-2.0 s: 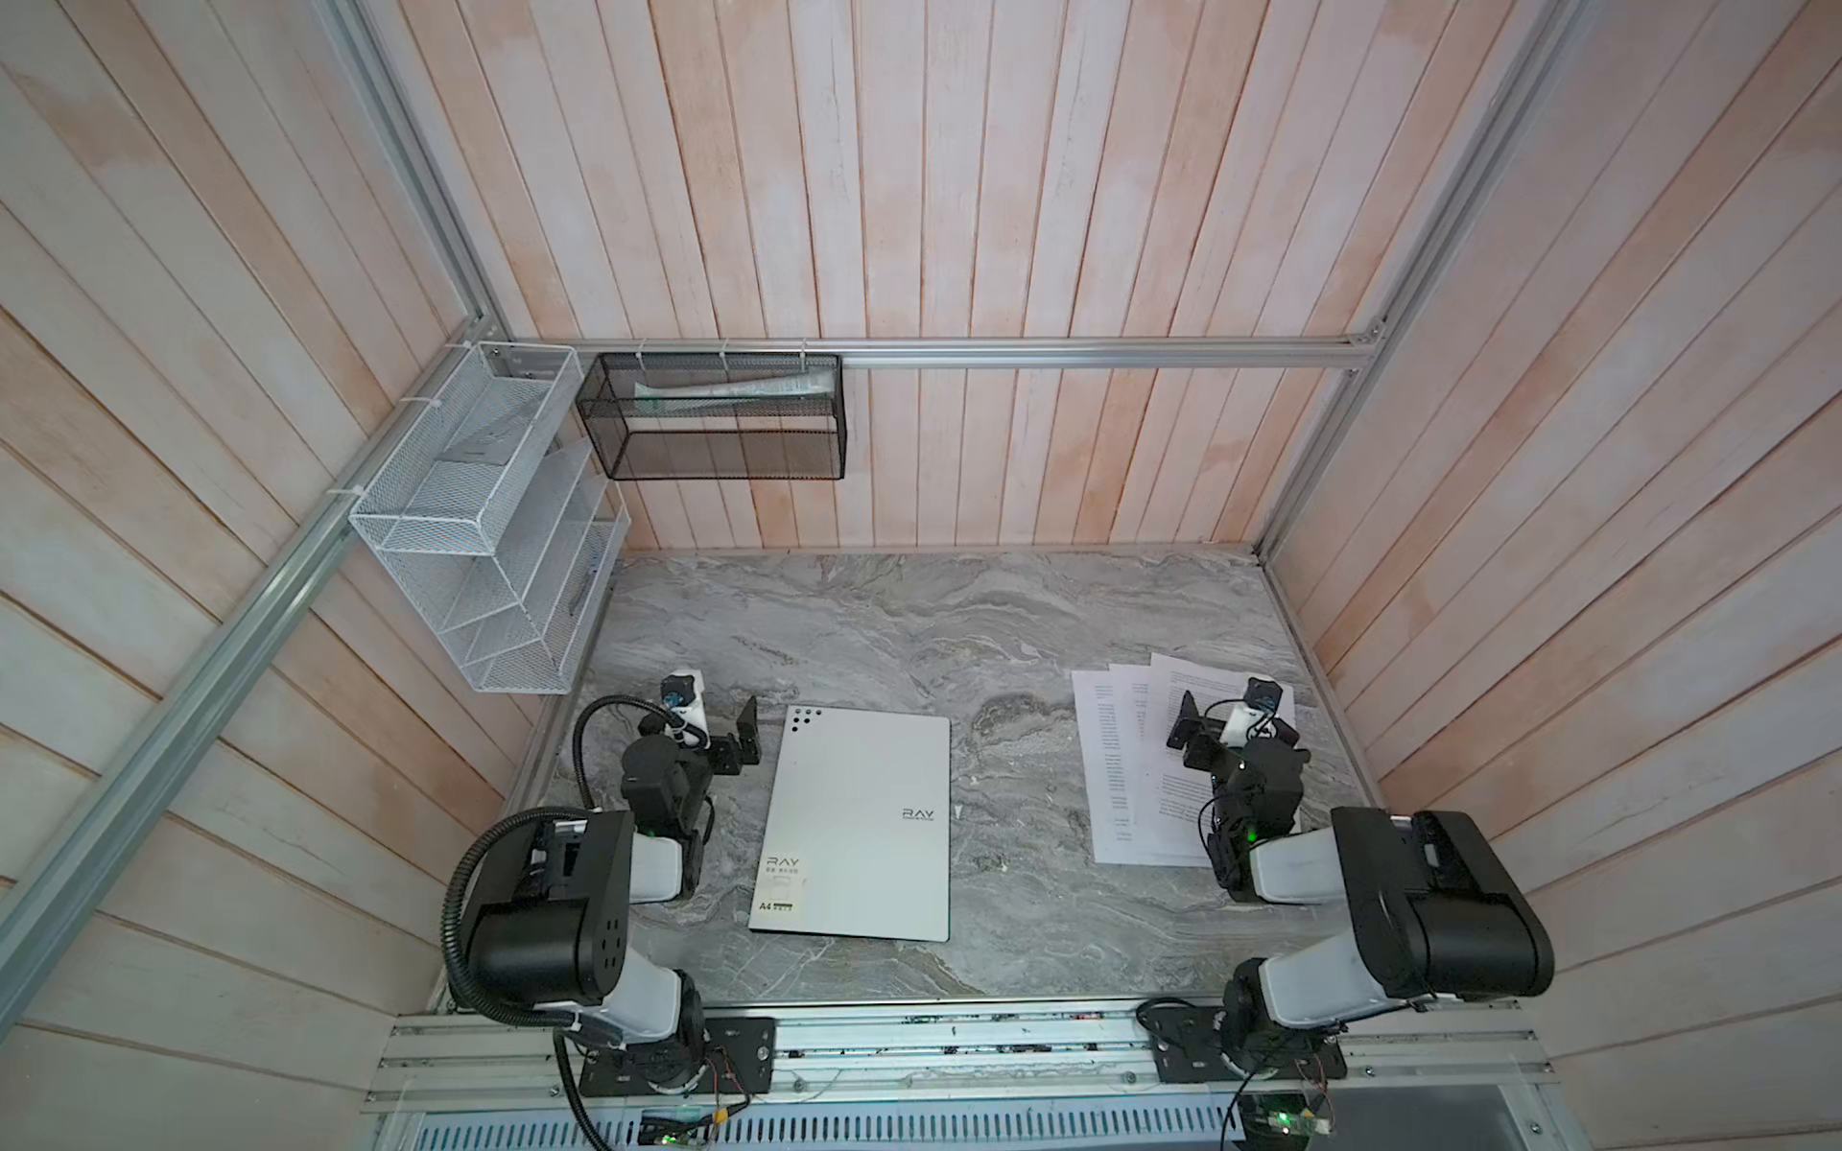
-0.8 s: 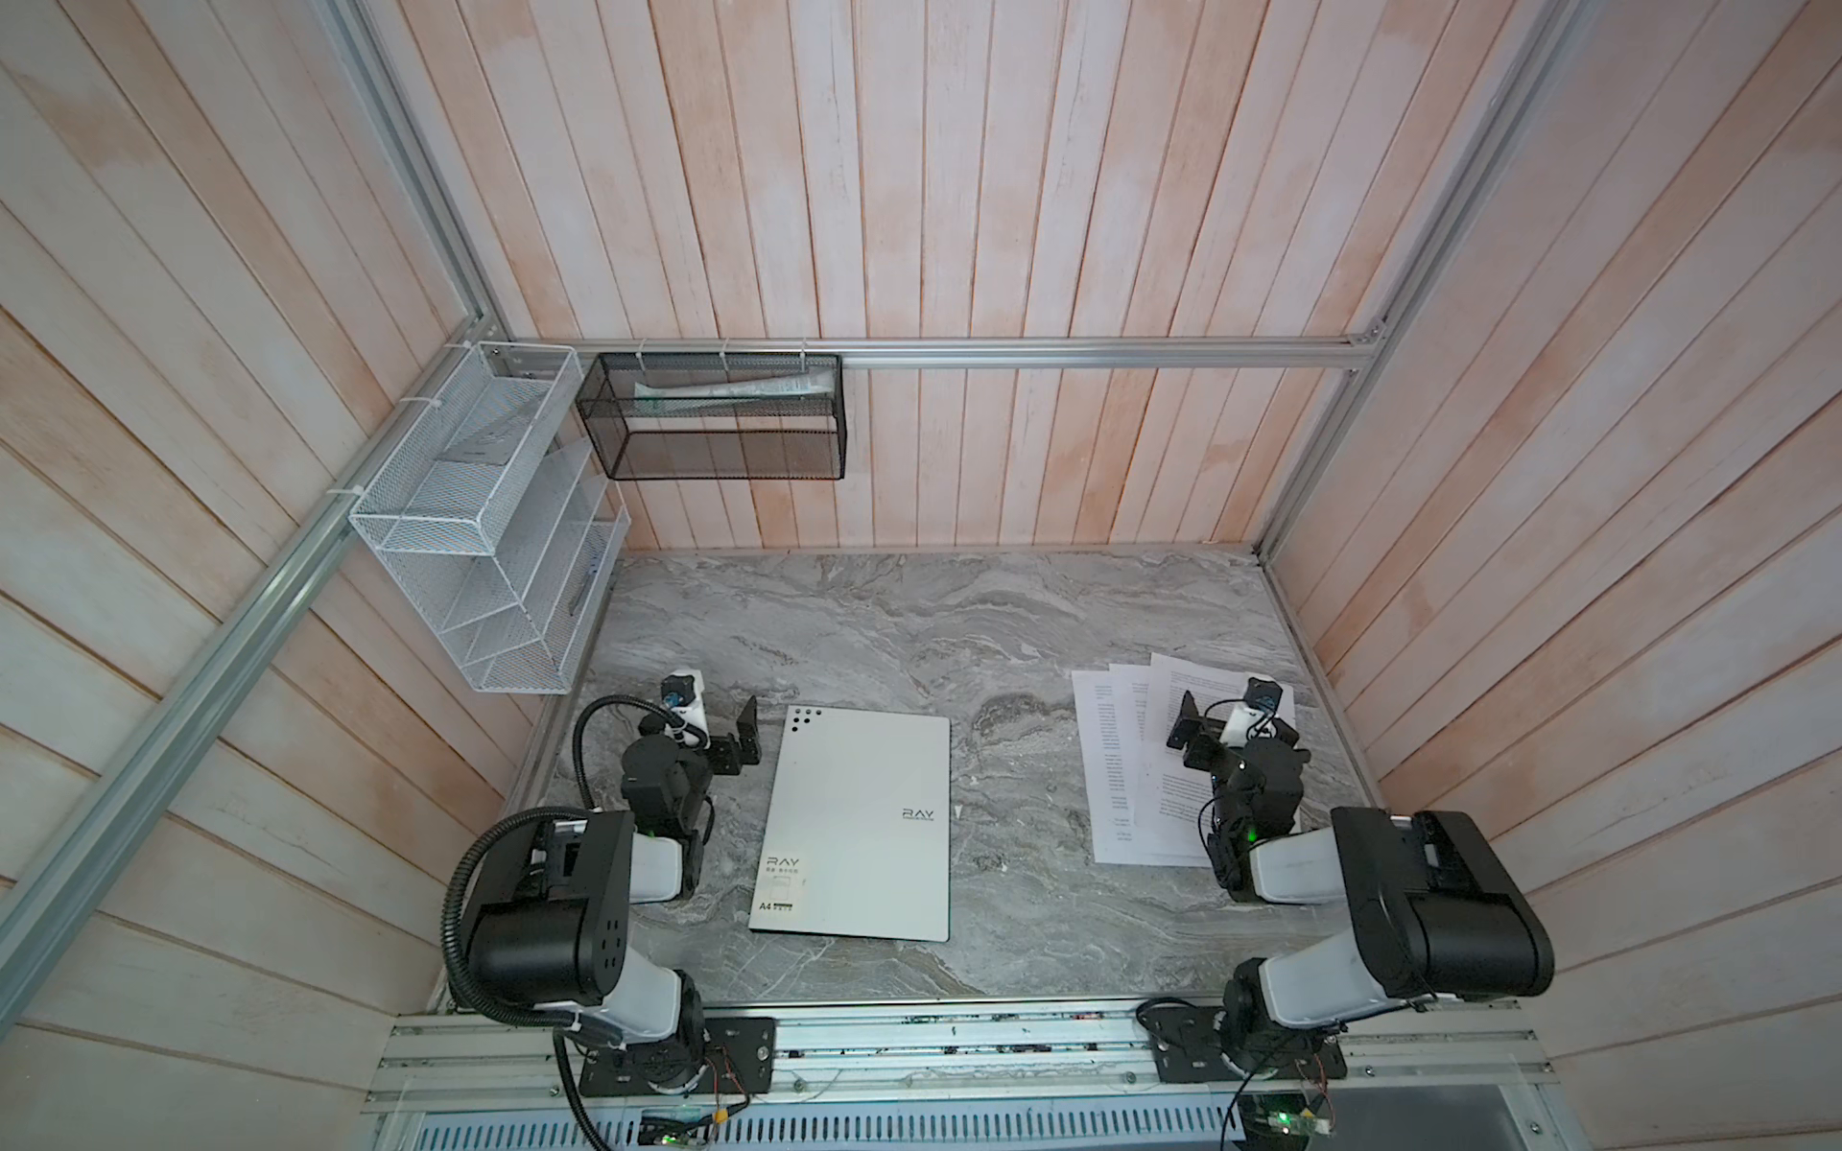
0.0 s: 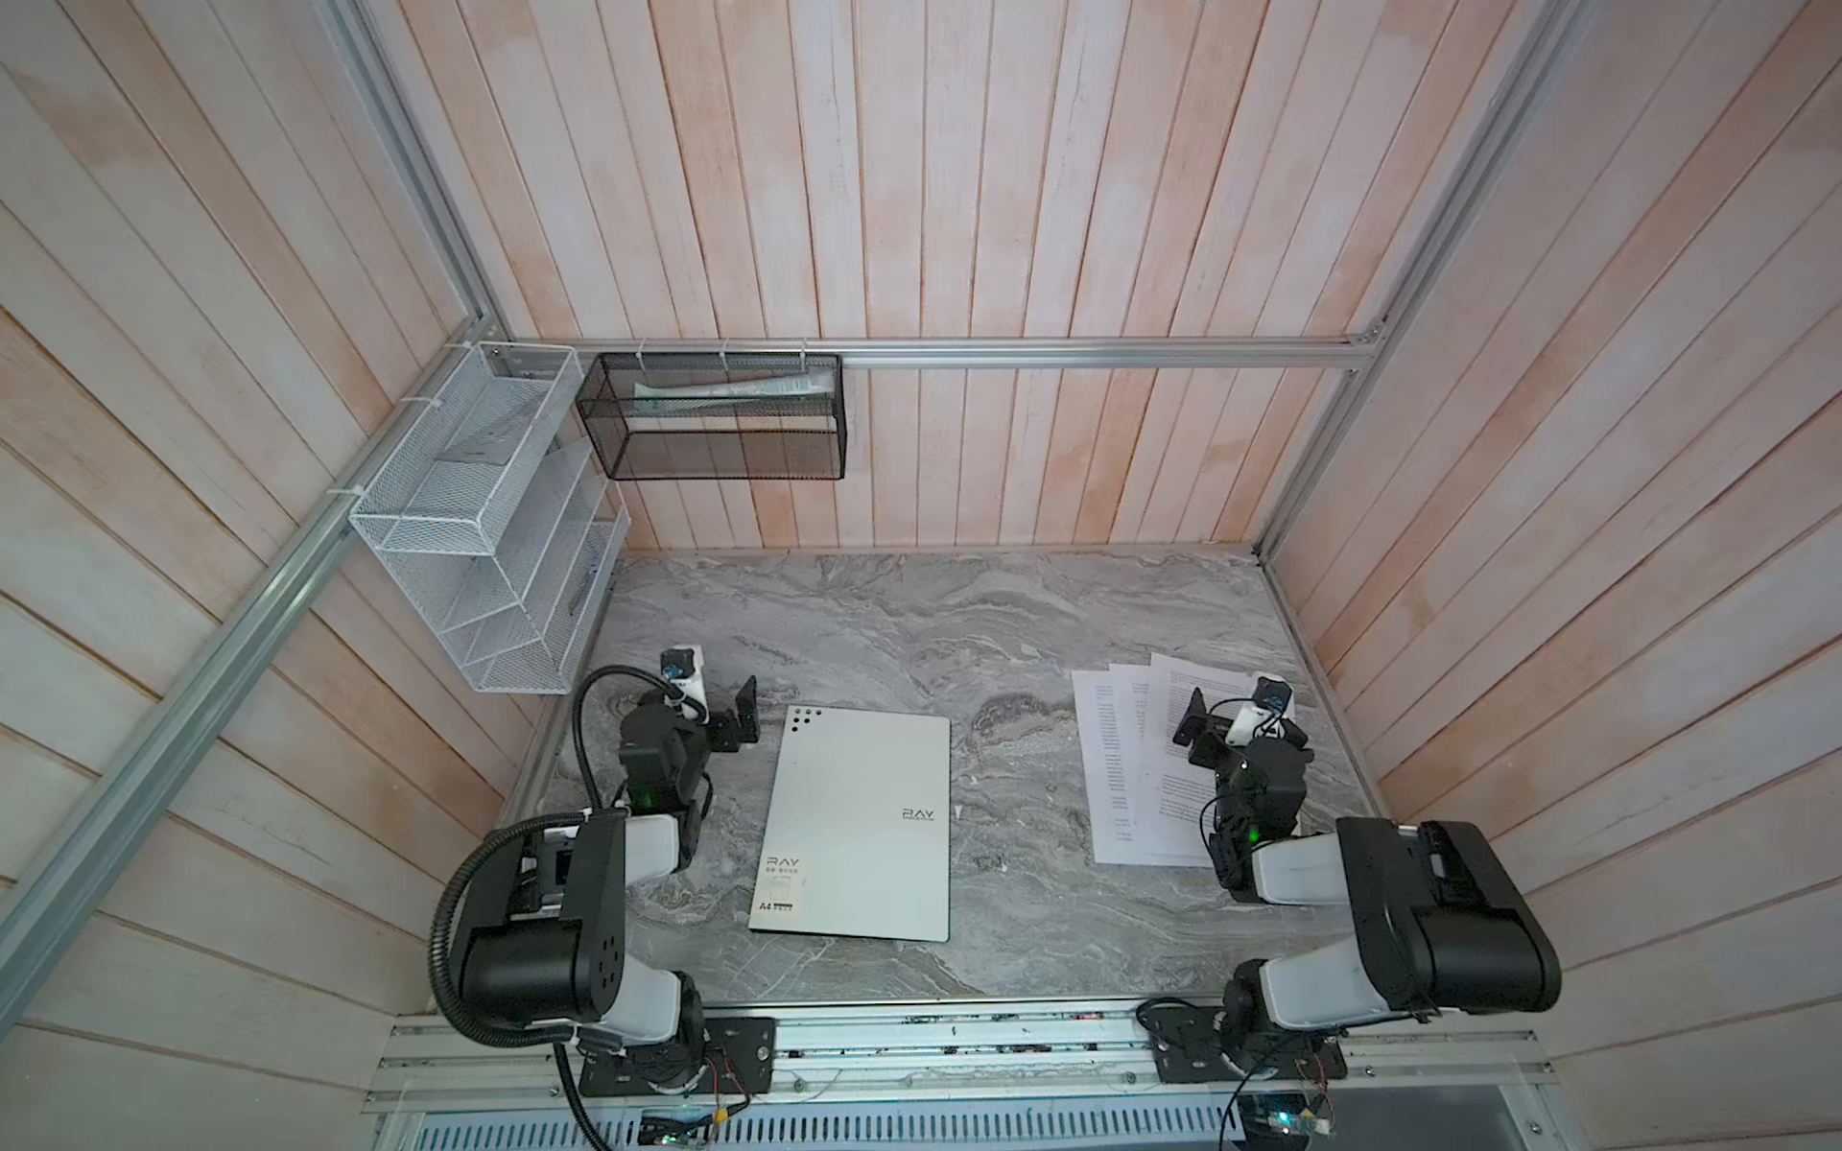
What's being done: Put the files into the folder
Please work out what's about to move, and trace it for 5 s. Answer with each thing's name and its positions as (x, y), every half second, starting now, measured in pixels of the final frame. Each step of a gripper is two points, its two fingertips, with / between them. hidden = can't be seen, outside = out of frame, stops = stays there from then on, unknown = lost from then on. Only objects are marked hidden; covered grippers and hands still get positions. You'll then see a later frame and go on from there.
white folder with black interior: (855, 820) (855, 820) (855, 820) (863, 801) (872, 782) (879, 755) stops
robot's left gripper: (685, 677)/(751, 677) (738, 649)/(796, 695) (782, 857)/(786, 939) (774, 874)/(778, 954) (790, 818)/(803, 890) (804, 802)/(817, 849) (805, 798)/(820, 835) (790, 803)/(802, 859) (799, 800)/(802, 845) (810, 792)/(813, 835) (819, 797)/(815, 843)
robot's right gripper: (1200, 691)/(1271, 708) (1217, 601)/(1286, 631) (1100, 698)/(1163, 715) (1095, 718)/(1160, 736) (1102, 719)/(1168, 740) (1085, 727)/(1148, 749) (1040, 742)/(1091, 762) (1010, 763)/(1057, 782) stops

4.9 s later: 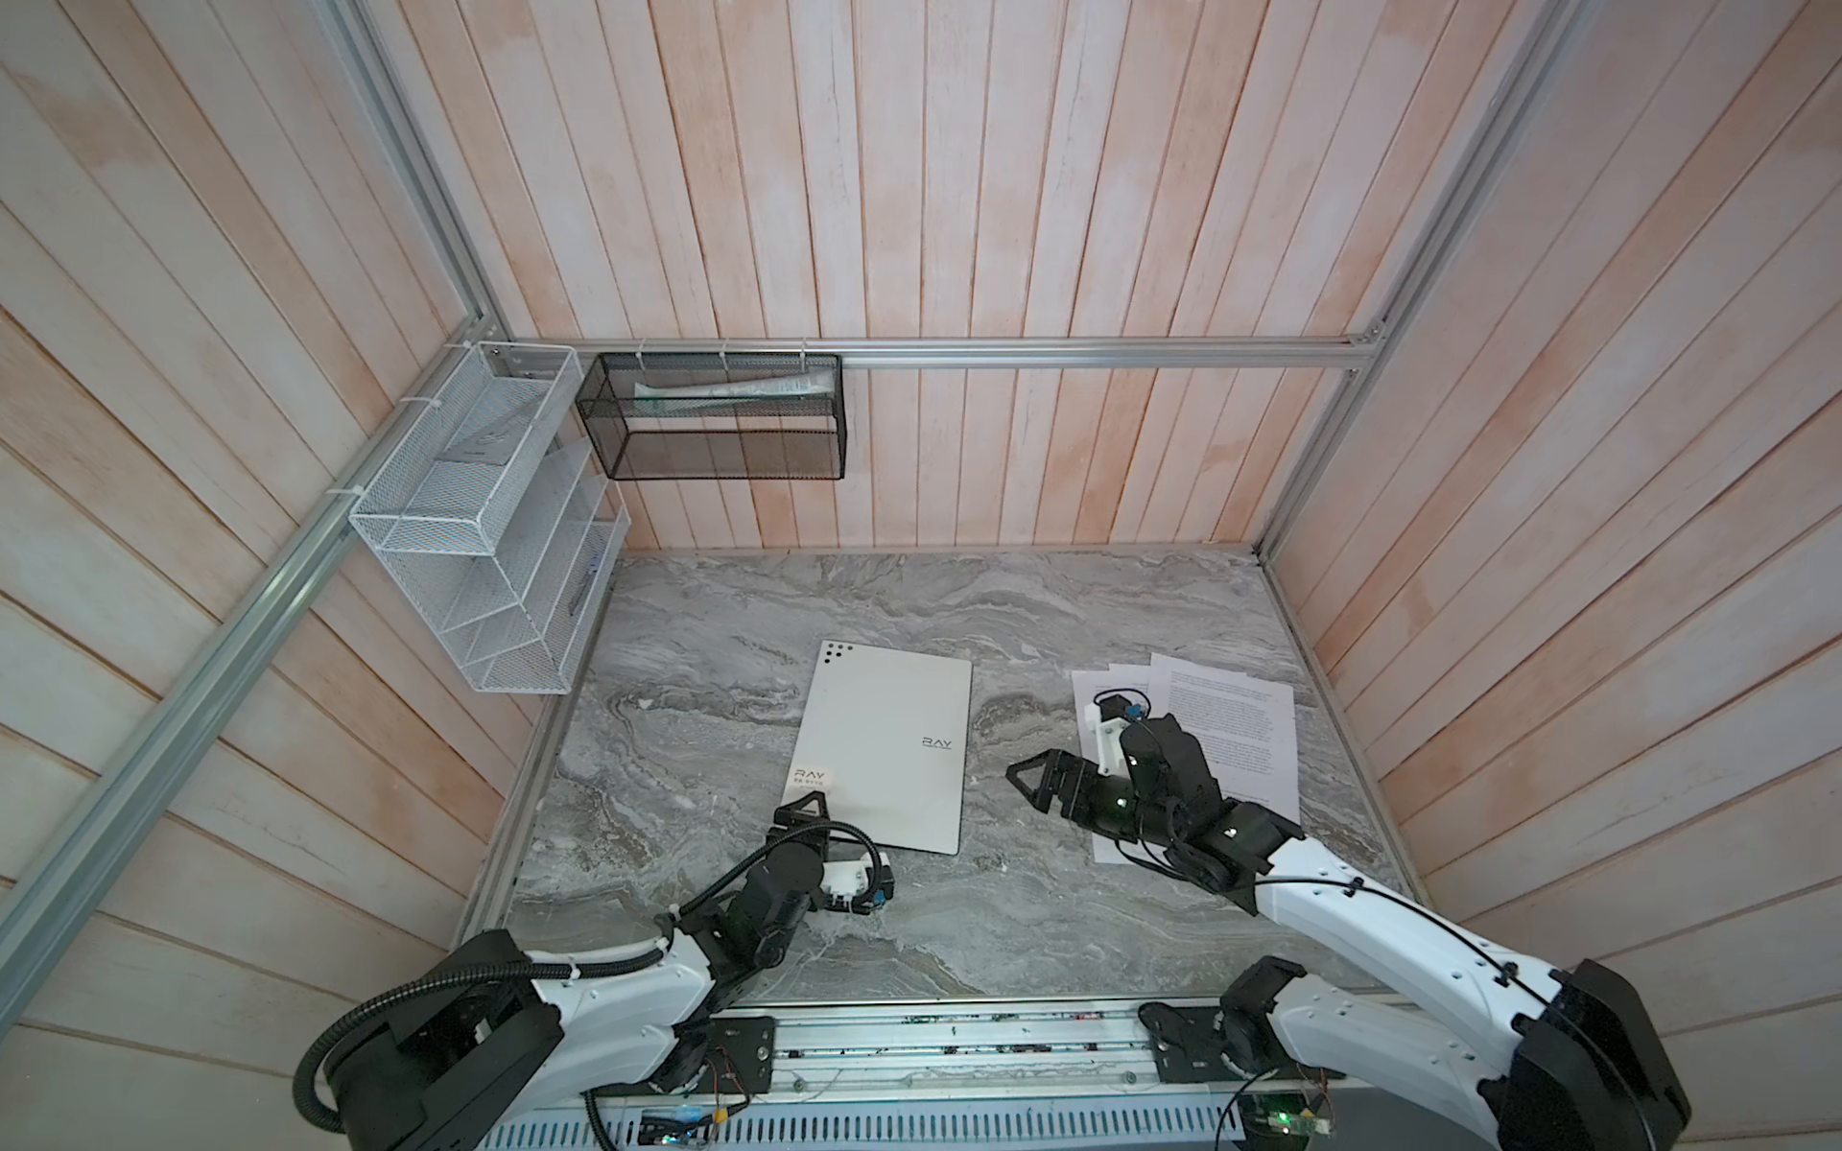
white folder with black interior: (881, 742) (883, 734) (886, 723) (891, 710) (892, 707) (892, 706) (890, 704) (884, 701) (885, 698) (910, 695) (933, 697)
robot's left gripper: (818, 795)/(816, 841) (833, 781)/(829, 824) (838, 776)/(834, 818) (847, 772)/(847, 779) (845, 771)/(845, 771) (847, 767)/(847, 767) (845, 766)/(845, 767) (844, 764)/(844, 764) (841, 740)/(851, 782) (775, 695)/(824, 746) (768, 712)/(828, 733)
robot's right gripper: (1011, 770)/(1058, 791) (1014, 766)/(1060, 786) (1014, 766)/(1060, 786) (1013, 766)/(1059, 786) (981, 776)/(1026, 796) (950, 752)/(988, 772) (932, 739)/(963, 757) (935, 740)/(947, 749) (935, 747)/(935, 747) (953, 732)/(954, 732) (968, 706)/(968, 706)

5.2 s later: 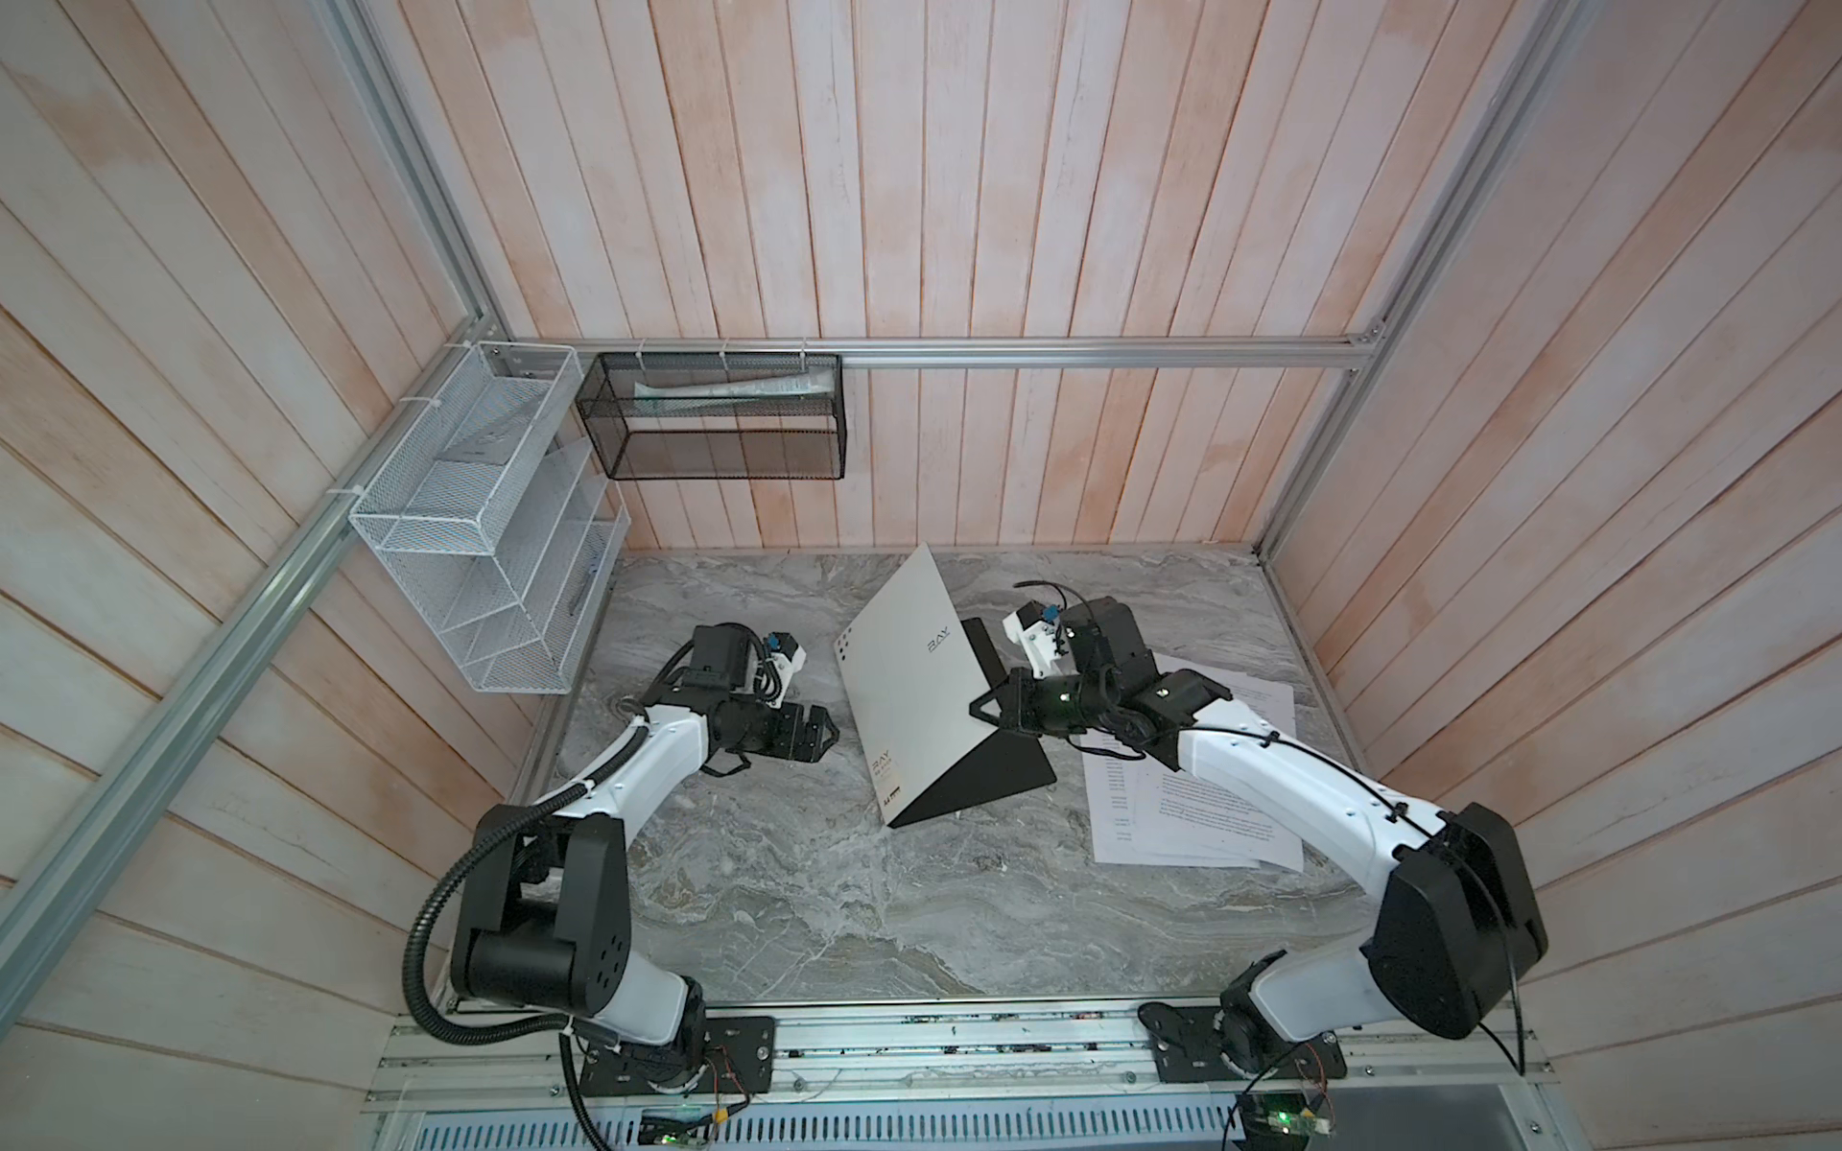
white folder with black interior: (938, 699) (932, 699) (940, 697) (948, 694) (942, 696) (931, 699) (921, 702) (901, 708) (881, 714) stops
robot's left gripper: (781, 730)/(837, 736) (823, 751)/(862, 739) (853, 741)/(884, 724) (872, 721)/(902, 703) (815, 683)/(844, 673) (798, 667)/(823, 653) (775, 653)/(794, 629) (758, 652)/(775, 622) (730, 679)/(765, 645) (721, 683)/(766, 654) (735, 674)/(792, 659)
robot's right gripper: (971, 708)/(972, 708) (967, 709)/(967, 709) (973, 708)/(973, 708) (977, 704)/(977, 704) (944, 680)/(956, 683) (896, 691)/(913, 693) (850, 708)/(869, 709) (803, 721)/(825, 720) (813, 727)/(838, 726) (891, 739)/(917, 742) (913, 732)/(939, 736)

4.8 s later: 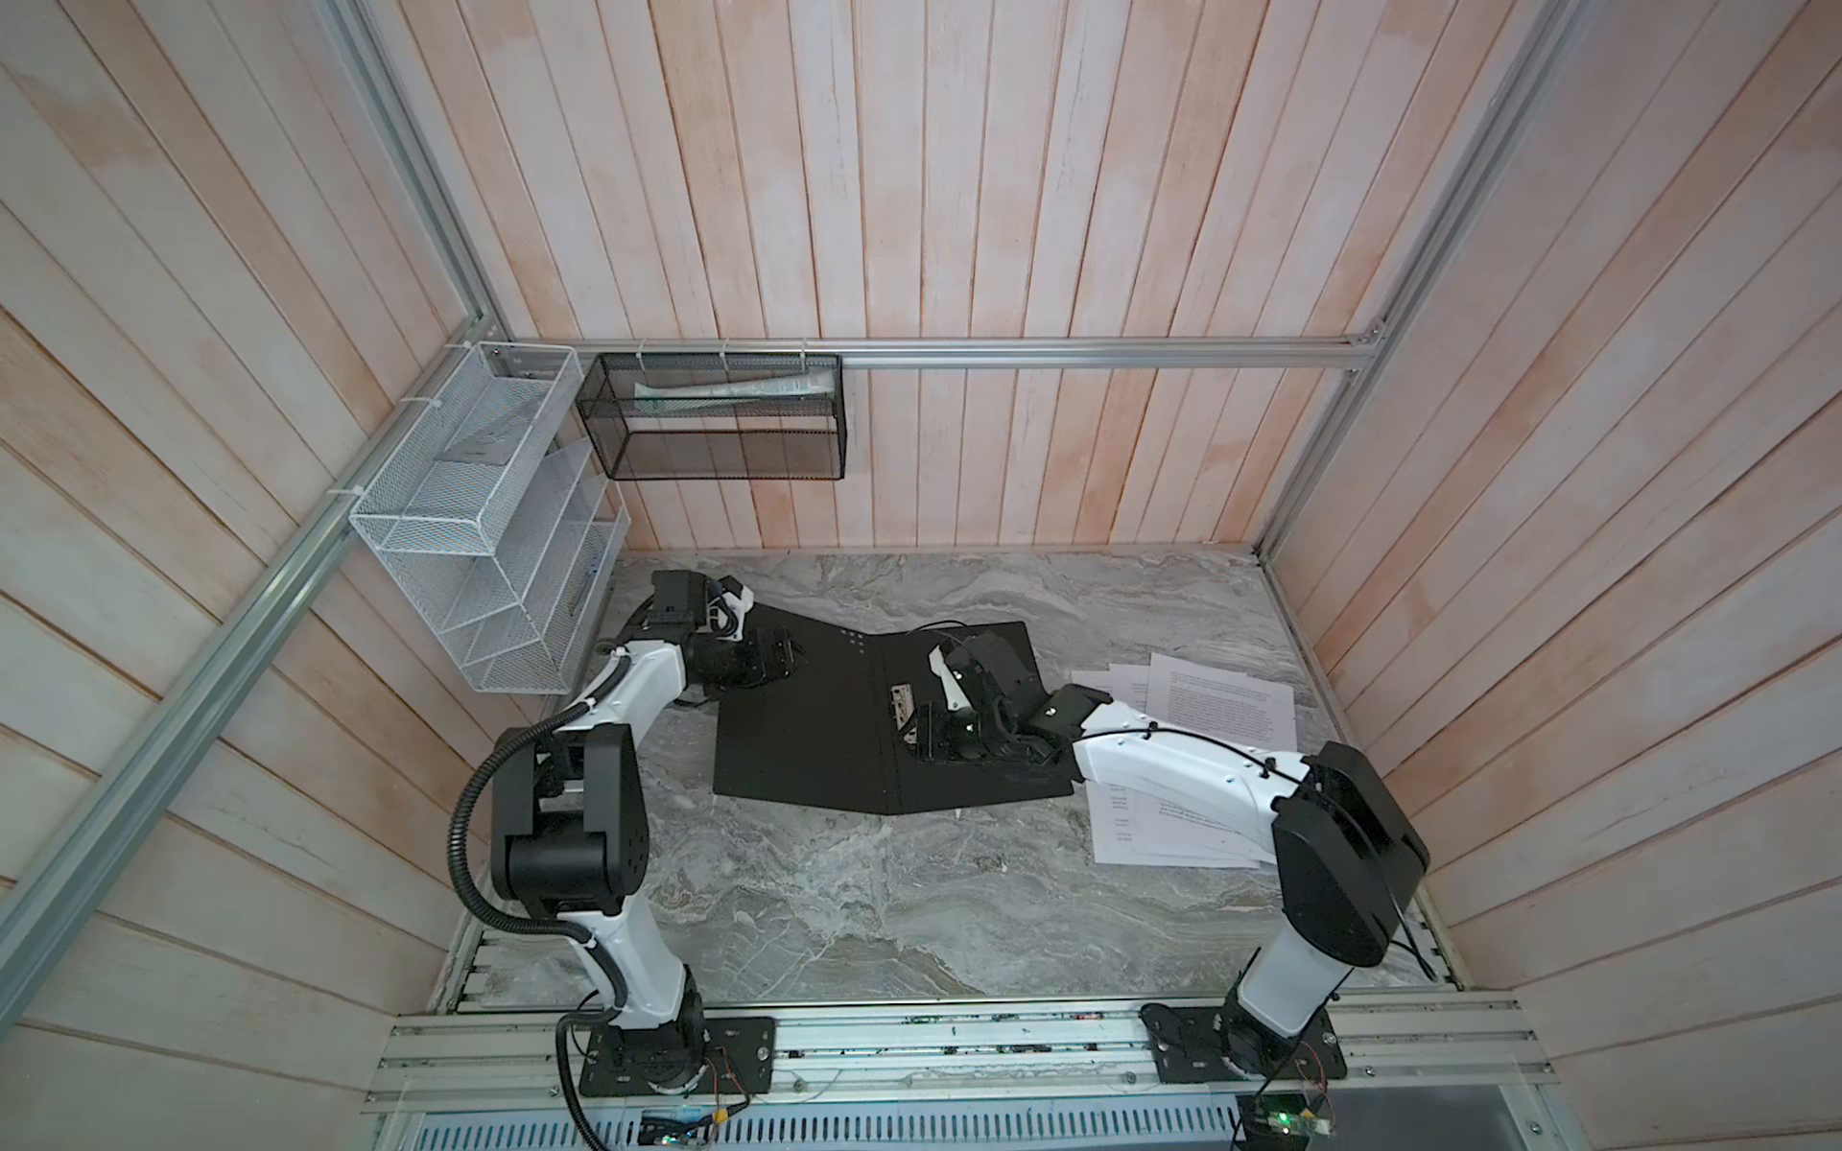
robot's left gripper: (755, 675)/(806, 658) (706, 668)/(770, 656) (762, 661)/(810, 653) (830, 708)/(839, 701) (844, 725)/(863, 721) (845, 729)/(853, 728) stops

